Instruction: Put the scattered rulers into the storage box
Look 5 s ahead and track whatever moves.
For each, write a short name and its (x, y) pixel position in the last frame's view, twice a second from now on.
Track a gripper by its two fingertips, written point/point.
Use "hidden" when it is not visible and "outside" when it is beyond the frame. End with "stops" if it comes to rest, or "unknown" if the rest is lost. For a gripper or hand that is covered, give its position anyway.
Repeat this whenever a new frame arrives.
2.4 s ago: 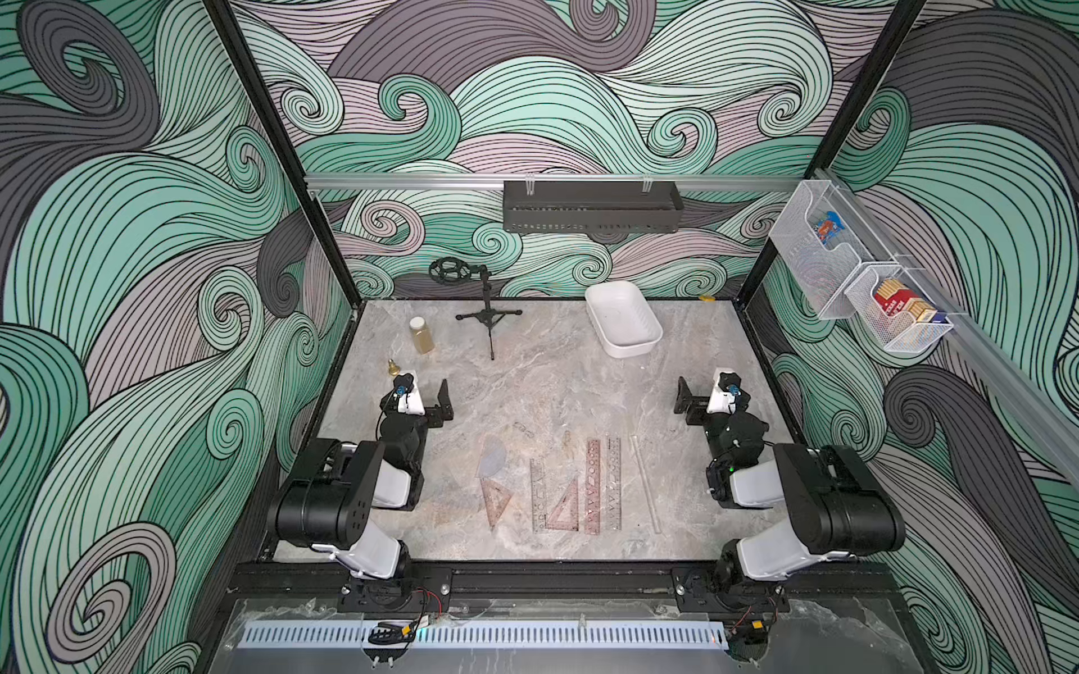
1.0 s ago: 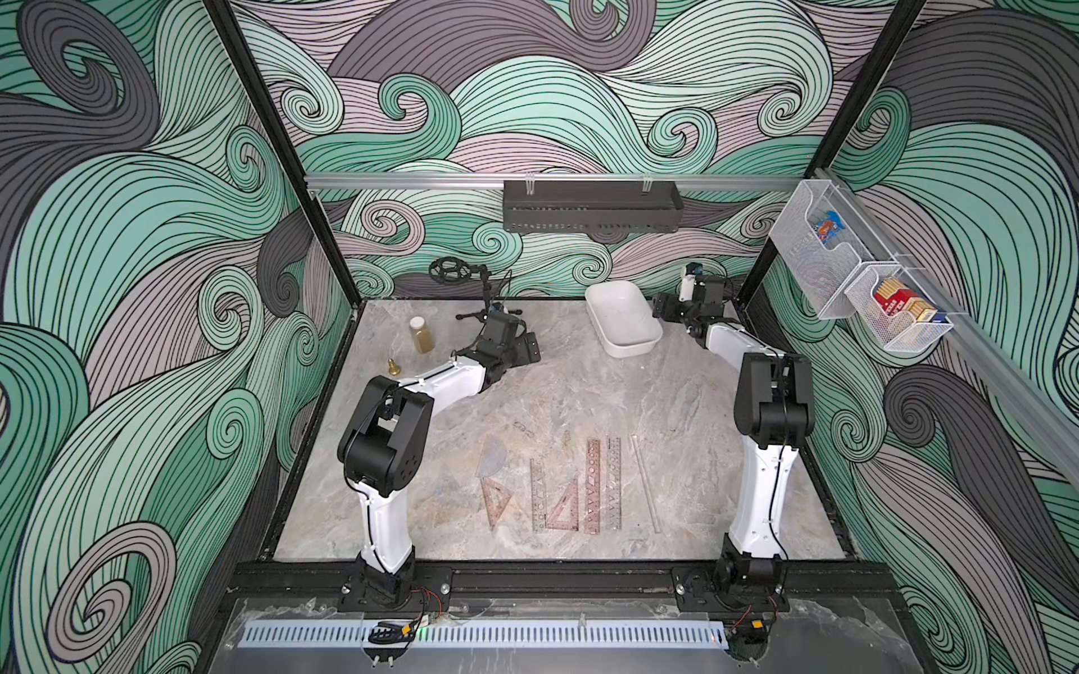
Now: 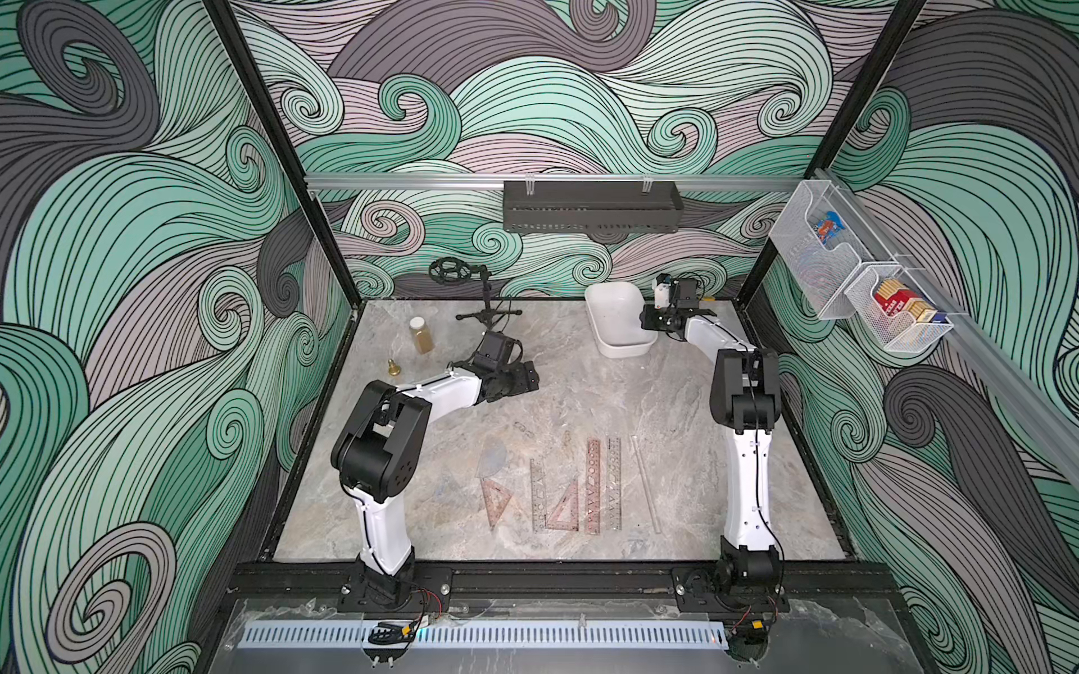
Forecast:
white storage box: (620, 318) (587, 344) (580, 352) (575, 354) (568, 358) stops
thin clear straight ruler: (647, 485) (647, 485) (647, 485) (647, 485) (647, 485) (647, 485) (647, 485) (647, 485) (647, 485) (645, 484) (638, 437)
robot's right gripper: (641, 316)/(647, 316) (610, 346)/(613, 346) (605, 352)/(609, 352) (599, 351)/(607, 352) (592, 364)/(597, 365) (591, 370)/(600, 371) (612, 377)/(629, 379) (633, 451)/(654, 454) (633, 471)/(650, 473) (642, 473)/(647, 474) (644, 441)/(649, 442)

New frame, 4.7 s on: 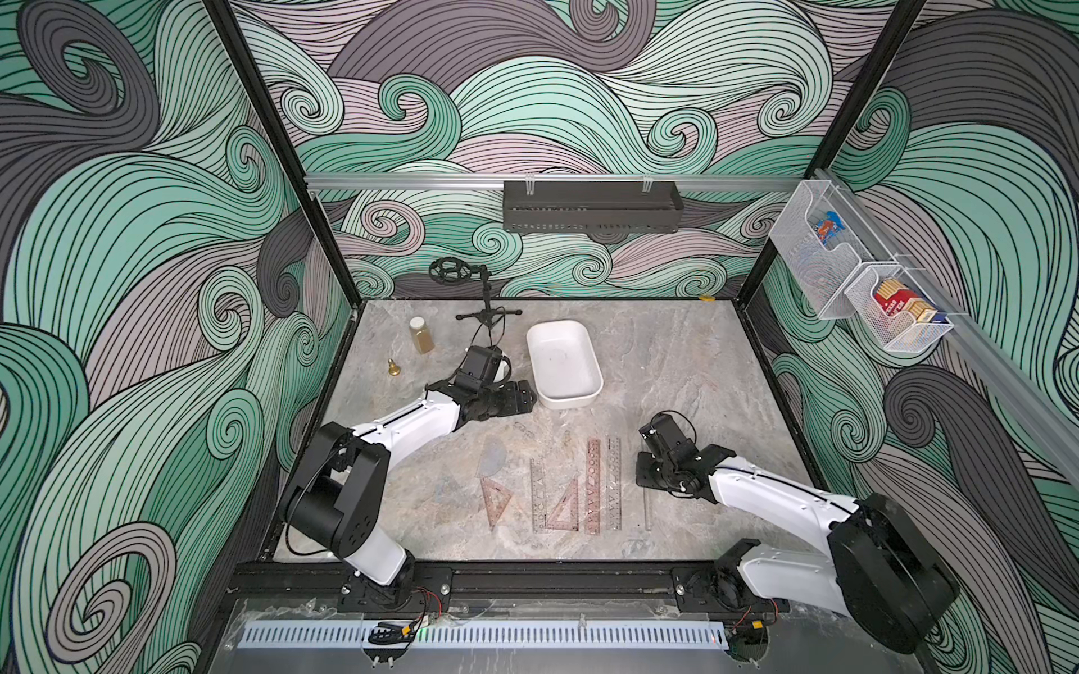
thin clear straight ruler: (644, 484) (627, 405) (569, 339) (563, 361) (563, 363) (565, 366) (565, 366) (563, 363) (561, 357) stops
robot's left gripper: (503, 404)/(535, 398) (502, 405)/(534, 398) (498, 401)/(529, 393) (498, 402)/(529, 394) (501, 400)/(532, 391) (504, 402)/(534, 392) (506, 402)/(536, 392) (505, 401)/(534, 391) (488, 407)/(518, 395) (498, 411)/(527, 400) (471, 424)/(496, 413)
robot's right gripper: (643, 472)/(648, 473) (627, 384)/(632, 385) (565, 322)/(569, 322) (559, 344)/(563, 343) (556, 346)/(562, 345) (559, 355)/(566, 354) (562, 355)/(575, 353) (557, 405)/(563, 403) (546, 391)/(552, 389) (569, 403)/(576, 401) (528, 435)/(532, 434)

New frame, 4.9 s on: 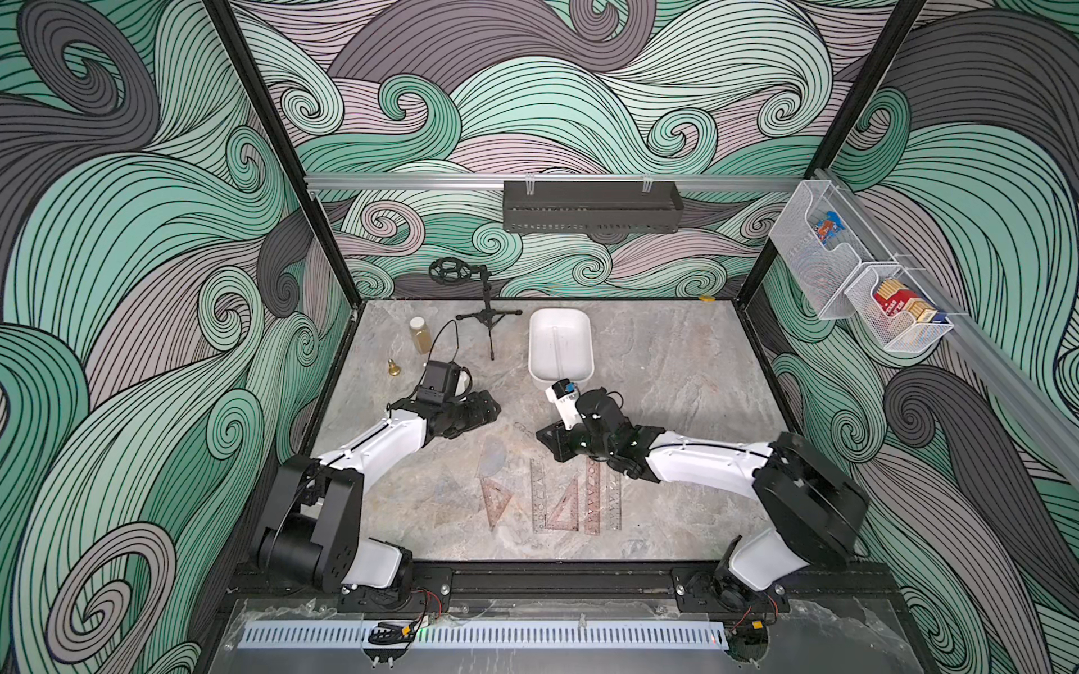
robot's left gripper: (474, 421)/(501, 409) (466, 440)/(484, 431) (471, 449)/(488, 439) (474, 452)/(492, 441) (476, 451)/(493, 440) (479, 450)/(496, 438) (476, 443)/(492, 431) (461, 441)/(477, 428) stops
robot's right gripper: (537, 435)/(542, 433) (502, 441)/(504, 440) (501, 448)/(502, 448) (502, 454)/(503, 453) (504, 457)/(506, 456) (503, 456)/(504, 456) (504, 452)/(505, 451) (491, 473)/(492, 472) (490, 464)/(491, 463) (497, 448)/(497, 447) (494, 433)/(495, 433)

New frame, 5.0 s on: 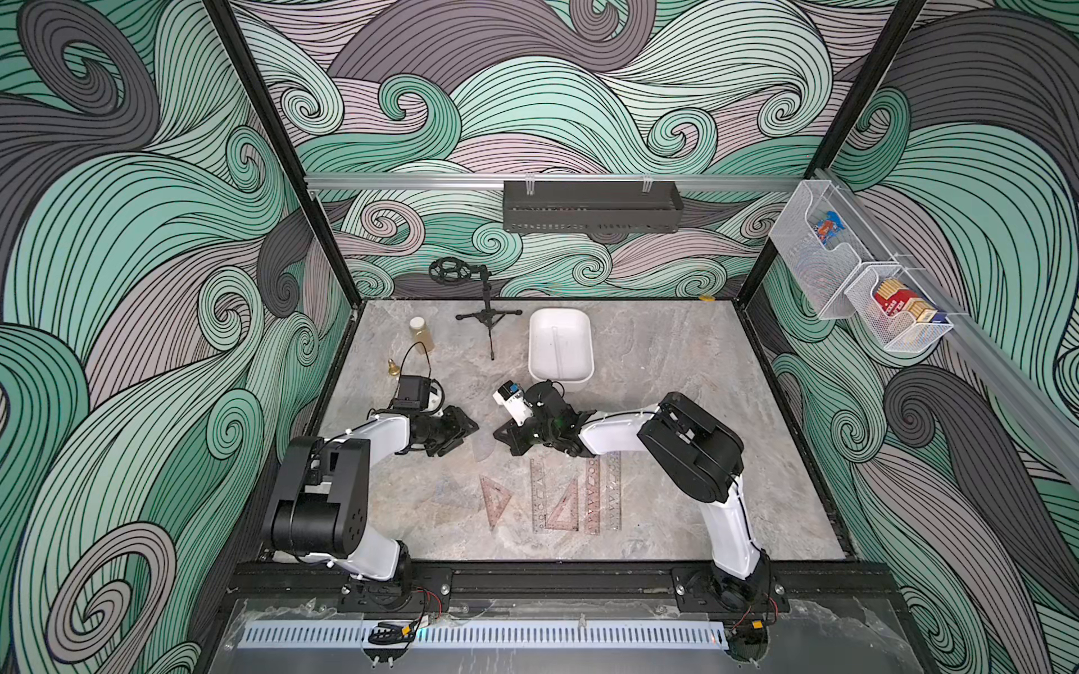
clear bluish protractor: (482, 450) (480, 446) (481, 443) (482, 442) (482, 441) (490, 428) (499, 406) (503, 398) (506, 398) (516, 391) (551, 329)
robot's left gripper: (462, 440)/(478, 428) (462, 438)/(479, 423) (464, 434)/(480, 419) (467, 433)/(483, 419) (477, 432)/(488, 422) (486, 432)/(487, 431) (507, 394)/(507, 393) (509, 389)/(510, 388) (513, 391)/(514, 390) (511, 395)/(519, 384) (487, 398)/(508, 387)
robot's right gripper: (495, 435)/(496, 434) (489, 431)/(490, 430) (492, 434)/(493, 433) (493, 434)/(494, 434) (495, 435)/(496, 434) (505, 431)/(506, 431) (515, 396)/(518, 397) (519, 396)/(521, 398) (518, 395)/(518, 396) (521, 388)/(521, 388) (557, 318)/(558, 318)

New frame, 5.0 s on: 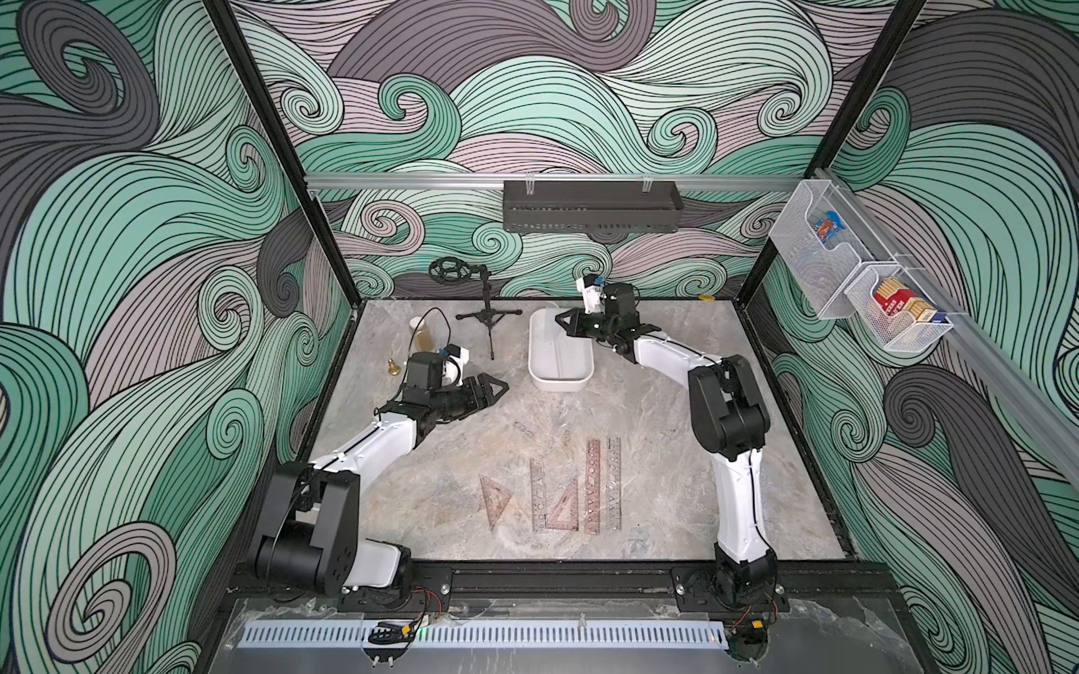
clear bluish protractor: (551, 329) (543, 348) (545, 356) stops
robot's left gripper: (487, 398)/(508, 387) (484, 407)/(506, 396) (484, 408)/(506, 397) (482, 410)/(505, 399) (473, 418)/(496, 406) (479, 433)/(502, 422) (479, 437)/(502, 425) stops
robot's right gripper: (557, 318)/(558, 318) (544, 338)/(545, 338) (545, 348)/(550, 348) (545, 338)/(557, 339) (541, 406)/(556, 401) (529, 480)/(546, 467) (538, 490)/(553, 478) (538, 483)/(550, 473) (537, 483)/(550, 471) (540, 490)/(552, 478) (530, 468)/(540, 458)

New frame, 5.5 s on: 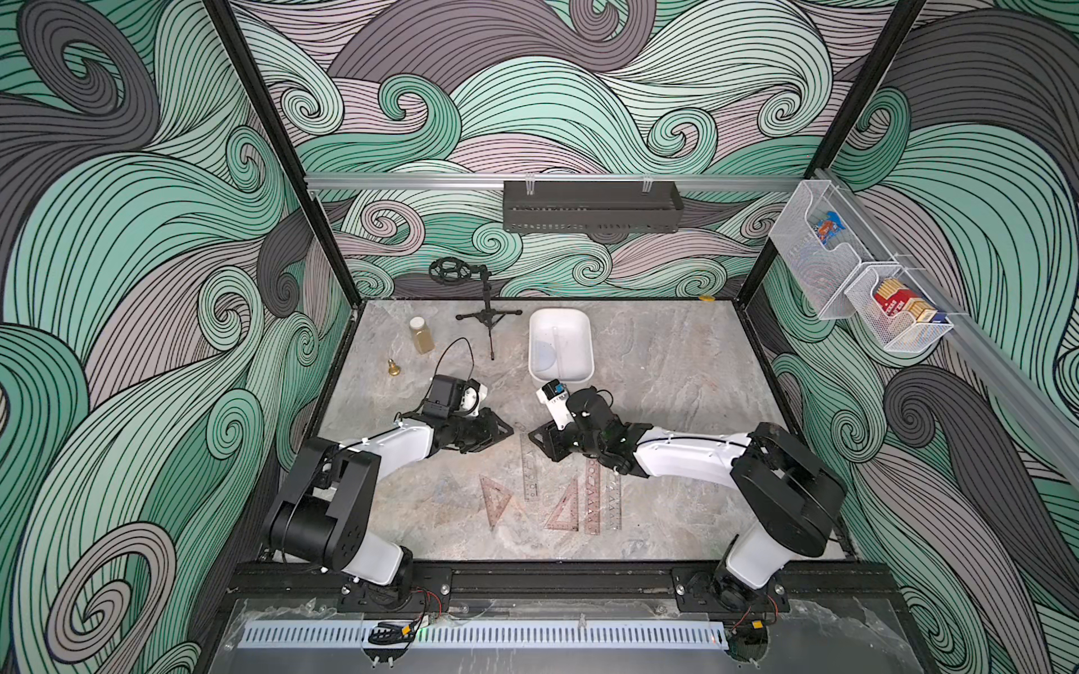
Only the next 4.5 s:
robot's left gripper: (505, 436)/(513, 432) (520, 447)/(524, 446) (524, 447)/(526, 446) (523, 446)/(524, 446) (523, 446)/(524, 446) (520, 446)/(521, 445) (519, 446)/(520, 446) (517, 457)/(525, 453) stops
robot's right gripper: (529, 437)/(539, 432) (537, 445)/(546, 441) (535, 450)/(543, 446) (533, 454)/(541, 451) (527, 456)/(538, 454) (527, 449)/(537, 449) (526, 446)/(535, 447) (534, 445)/(541, 446) (534, 445)/(540, 446) (531, 454)/(539, 455)

